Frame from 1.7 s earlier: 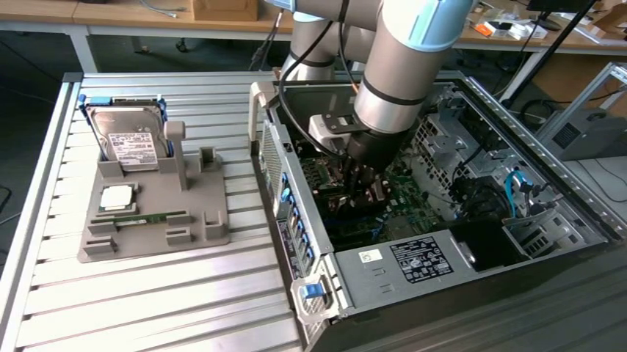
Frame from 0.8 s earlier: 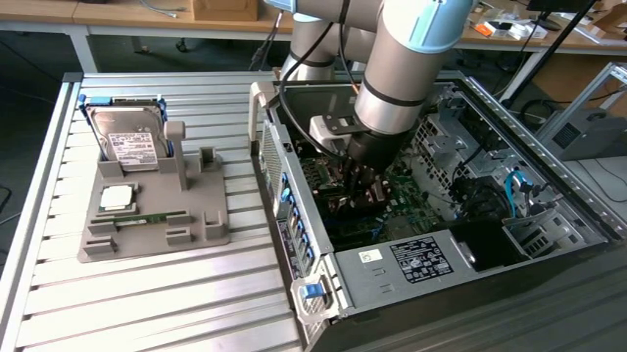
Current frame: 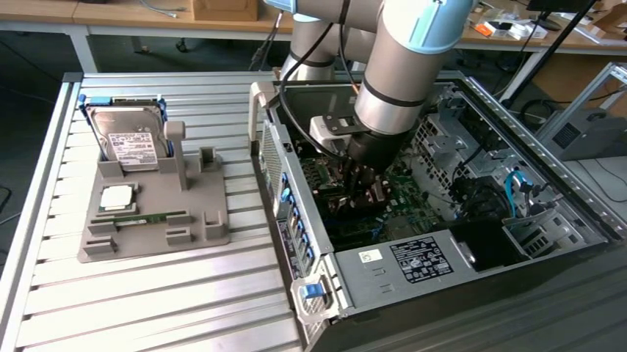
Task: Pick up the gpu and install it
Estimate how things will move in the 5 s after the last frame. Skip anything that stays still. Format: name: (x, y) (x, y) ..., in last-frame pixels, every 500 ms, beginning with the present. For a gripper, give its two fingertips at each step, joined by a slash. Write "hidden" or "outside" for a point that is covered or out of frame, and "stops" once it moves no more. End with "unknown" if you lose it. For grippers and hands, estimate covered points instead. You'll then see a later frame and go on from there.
gripper: (345, 201)/(348, 209) (344, 199)/(349, 211) (343, 196)/(351, 214) (344, 193)/(352, 211) (347, 185)/(355, 203) (349, 178)/(356, 193) (353, 183)/(353, 184) (362, 182)/(362, 183) (373, 181)/(373, 181) (383, 180)/(383, 180) (387, 179)/(387, 180)

